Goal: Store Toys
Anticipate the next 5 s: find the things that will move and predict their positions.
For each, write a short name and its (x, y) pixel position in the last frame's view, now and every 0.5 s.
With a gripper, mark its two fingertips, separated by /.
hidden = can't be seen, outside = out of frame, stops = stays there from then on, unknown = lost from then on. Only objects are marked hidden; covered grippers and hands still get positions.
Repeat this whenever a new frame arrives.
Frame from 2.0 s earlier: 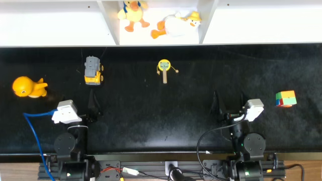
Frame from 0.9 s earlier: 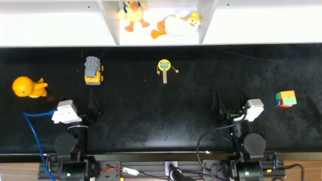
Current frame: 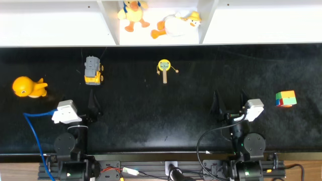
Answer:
orange dinosaur toy: (29, 87) (29, 87) (29, 87) (29, 87) (29, 87) (29, 87) (29, 87) (29, 87) (29, 87) (28, 84) (28, 81)
left gripper: (64, 93)/(92, 89) (64, 93)/(92, 89) (38, 84)/(63, 76) (12, 74)/(35, 63) (3, 73)/(25, 62) (5, 78)/(27, 70) (7, 82)/(29, 78) (10, 84)/(30, 81) (14, 86)/(30, 84) (13, 85)/(29, 83) (13, 83)/(29, 80)

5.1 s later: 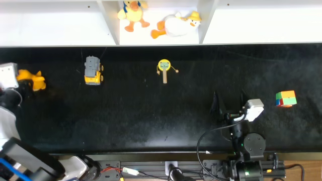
orange dinosaur toy: (28, 80) (27, 51) (29, 29) (31, 23) (29, 24) (28, 24) stops
left gripper: (13, 82)/(29, 80) (13, 54)/(29, 51) (15, 32)/(31, 29) (16, 26)/(31, 22) (14, 26)/(29, 21) (13, 25)/(28, 20) (12, 25)/(27, 19) (8, 27)/(34, 17) (7, 36)/(35, 29) (31, 52)/(59, 49) (66, 66)/(93, 65)

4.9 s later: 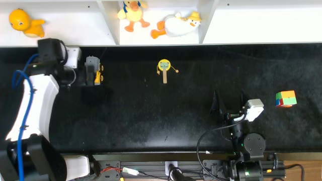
grey and yellow toy truck: (93, 71) (93, 71) (93, 71) (90, 67) (87, 64) (85, 60) (85, 43) (86, 30) stops
left gripper: (63, 66)/(91, 65) (76, 65)/(102, 66) (85, 65)/(101, 65) (81, 61)/(96, 62) (77, 57)/(92, 58) (73, 54)/(88, 54) (75, 39)/(89, 40) (76, 28)/(90, 28) (73, 29)/(94, 29) (67, 35)/(95, 35) (59, 62)/(89, 60)

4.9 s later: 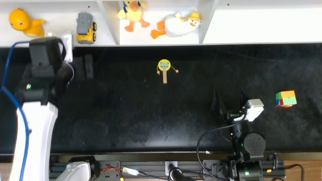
left gripper: (59, 55)/(89, 54) (57, 87)/(89, 85) (61, 89)/(91, 87) (65, 91)/(94, 88) (67, 94)/(95, 90) stops
right gripper: (216, 89)/(242, 90) (216, 89)/(242, 90) (216, 89)/(242, 90) (216, 89)/(242, 90) (216, 89)/(242, 90) (216, 89)/(242, 90) (215, 90)/(241, 91) (213, 91)/(235, 91) (210, 94)/(227, 93) (210, 92)/(225, 91) (189, 79)/(204, 79)

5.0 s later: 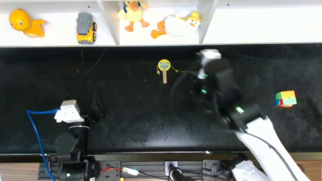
yellow rattle drum: (165, 69) hidden hidden hidden hidden hidden (169, 88) hidden hidden (240, 34) (230, 21)
right gripper: (189, 79)/(204, 79) (176, 77)/(190, 78) (164, 75)/(176, 76) (161, 75)/(169, 75) (162, 75)/(167, 76) (164, 82)/(169, 83) (171, 94)/(176, 95) (202, 90)/(207, 92) (228, 72)/(232, 74) (235, 45)/(240, 46) (227, 28)/(232, 29)

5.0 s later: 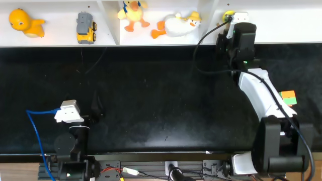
yellow rattle drum: (230, 21) (230, 19) (233, 23) (235, 26) stops
right gripper: (227, 28)/(232, 29) (228, 27)/(232, 27) (222, 28)/(237, 29) (232, 52)/(254, 54) (255, 90)/(278, 95) (271, 104)/(293, 111) (285, 94)/(303, 105) (285, 86)/(300, 101) (283, 88)/(299, 102) (282, 91)/(297, 102) (281, 94)/(295, 103)

